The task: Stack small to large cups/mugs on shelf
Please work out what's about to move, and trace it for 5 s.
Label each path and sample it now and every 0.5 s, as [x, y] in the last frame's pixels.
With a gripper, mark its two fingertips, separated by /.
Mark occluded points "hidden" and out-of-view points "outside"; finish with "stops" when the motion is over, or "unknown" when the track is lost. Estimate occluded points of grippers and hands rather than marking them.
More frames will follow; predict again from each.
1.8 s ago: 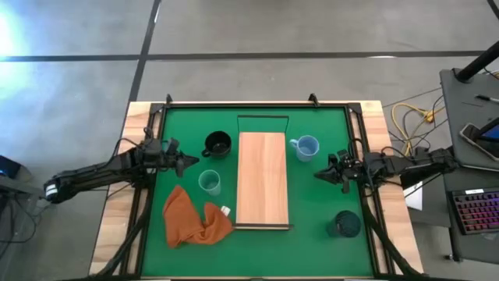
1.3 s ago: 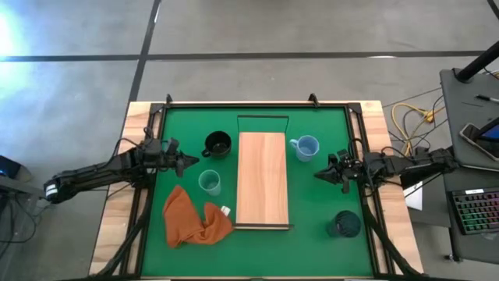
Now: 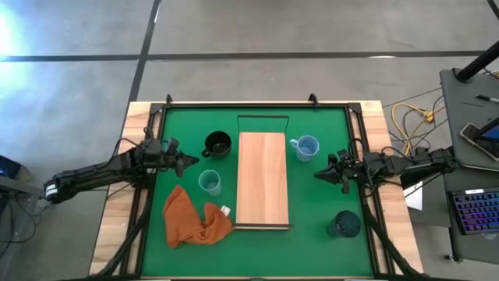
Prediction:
robot's right gripper: [314, 175]/[314, 175] [315, 162]/[315, 162] [341, 128]/[341, 128] [363, 135]/[363, 135] [322, 100]/[322, 100] [324, 125]/[324, 125] [339, 162]/[339, 161] [346, 185]/[352, 182] [349, 201]/[356, 198] [354, 217]/[362, 214] [352, 214]/[360, 212]

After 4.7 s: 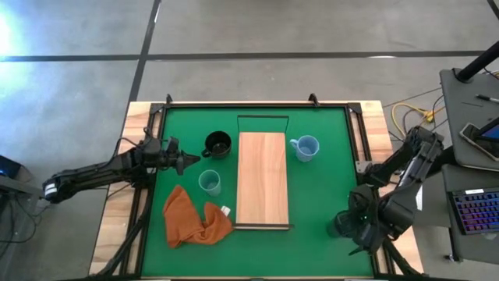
purple translucent cup: [344, 225] [338, 216] [333, 208] [317, 191] [289, 161] [271, 141] [267, 137] [263, 133] stops
robot's left gripper: [201, 159]/[201, 160] [201, 160]/[201, 160] [202, 158]/[202, 158] [202, 155]/[202, 155] [201, 152]/[202, 152] [201, 152]/[202, 152] [202, 148]/[202, 148] [202, 148]/[202, 148] [202, 146]/[202, 146] [203, 140]/[203, 140] [199, 159]/[199, 160]
robot's right gripper: [353, 217]/[361, 214] [351, 217]/[359, 215] [348, 214]/[349, 214] [324, 183]/[324, 183] [296, 148]/[296, 148] [272, 128]/[273, 128] [268, 124]/[268, 124] [268, 126]/[270, 124] [265, 125]/[269, 121] [271, 118]/[276, 112] [278, 118]/[284, 112]

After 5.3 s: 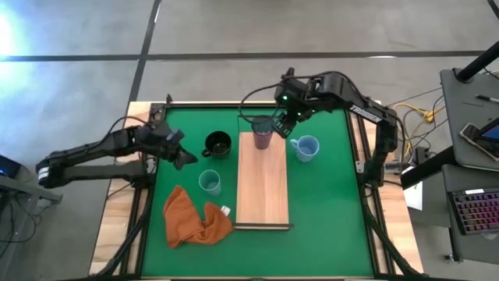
teal cup: [210, 183] [210, 183] [211, 183] [214, 183] [222, 178] [239, 165] [256, 157] stops
robot's left gripper: [197, 157]/[198, 160] [200, 162]/[203, 166] [205, 174]/[209, 179] [209, 175]/[213, 180] [218, 177]/[219, 177] [233, 155]/[233, 155] [250, 147]/[250, 147] [254, 143]/[254, 143] [257, 143]/[257, 143] [258, 143]/[260, 145] [262, 140]/[264, 142]
robot's right gripper: [282, 122]/[288, 115] [299, 124]/[305, 118] [317, 130]/[324, 124] [321, 132]/[328, 127] [321, 131]/[327, 125] [317, 131]/[323, 125] [314, 132]/[321, 127] [304, 140]/[310, 135] [282, 151]/[284, 148] [276, 154]/[278, 152] [278, 156]/[280, 154]

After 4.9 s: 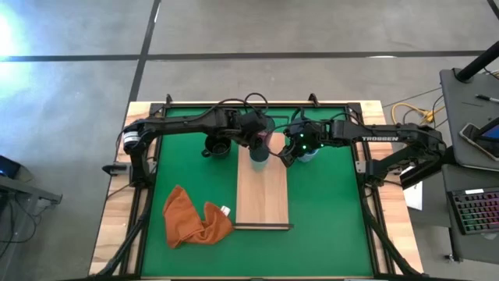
light blue mug: [306, 148] [306, 148] [306, 148] [306, 148] [306, 148] [306, 148] [306, 148] [306, 148] [307, 151] [309, 156] [304, 162]
robot's left gripper: [260, 141]/[262, 143] [251, 142]/[253, 145] [241, 148]/[243, 151] [253, 152]/[255, 154] [251, 151]/[253, 153] [245, 148]/[247, 150] [230, 137]/[232, 139] [230, 143]/[233, 146] [228, 144]/[230, 146] stops
robot's right gripper: [278, 156]/[280, 154] [278, 156]/[280, 154] [278, 156]/[280, 154] [278, 156]/[280, 154] [276, 155]/[278, 153] [273, 153]/[275, 150] [298, 150]/[301, 147] [315, 145]/[319, 143] [310, 148]/[314, 146] [313, 149]/[313, 149] [311, 156]/[311, 156]

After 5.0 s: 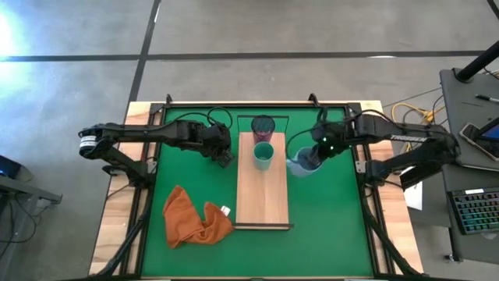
light blue mug: [304, 162] [283, 175] [265, 181] stops
robot's left gripper: [224, 146]/[227, 149] [224, 146]/[227, 149] [223, 147]/[226, 150] [222, 158]/[224, 160] [224, 160]/[226, 162] [219, 154]/[221, 157] [211, 135]/[213, 137] [210, 133]/[212, 135] [212, 134]/[214, 136] [214, 137]/[214, 137] [206, 143]/[206, 143]
robot's right gripper: [311, 156]/[311, 156] [289, 168]/[289, 168] [272, 175]/[273, 174] [268, 175]/[269, 175] [267, 176]/[270, 174] [267, 175]/[272, 171] [276, 159]/[282, 154] [288, 149]/[296, 145] [288, 150]/[295, 146] [290, 149]/[298, 145] [292, 140]/[300, 136]

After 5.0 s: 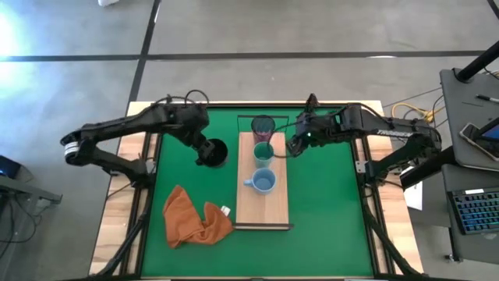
black mug: [214, 153] [221, 176] [231, 198] [247, 207] [258, 209] [262, 210] stops
robot's left gripper: [206, 143]/[206, 143] [215, 164]/[215, 164] [229, 186]/[229, 186] [244, 194]/[244, 194] [253, 199]/[253, 199] [256, 199]/[256, 199] [258, 199]/[258, 199] [260, 198]/[261, 201] [255, 198]/[256, 200] [249, 181]/[250, 184] [239, 195]/[241, 197]
robot's right gripper: [292, 140]/[300, 136] [295, 130]/[303, 126] [295, 131]/[303, 127] [303, 139]/[310, 134] [309, 144]/[316, 139] [309, 149]/[316, 144] [307, 151]/[314, 146] [307, 150]/[314, 145] [307, 151]/[314, 146] [304, 173]/[309, 168] [287, 200]/[288, 200]

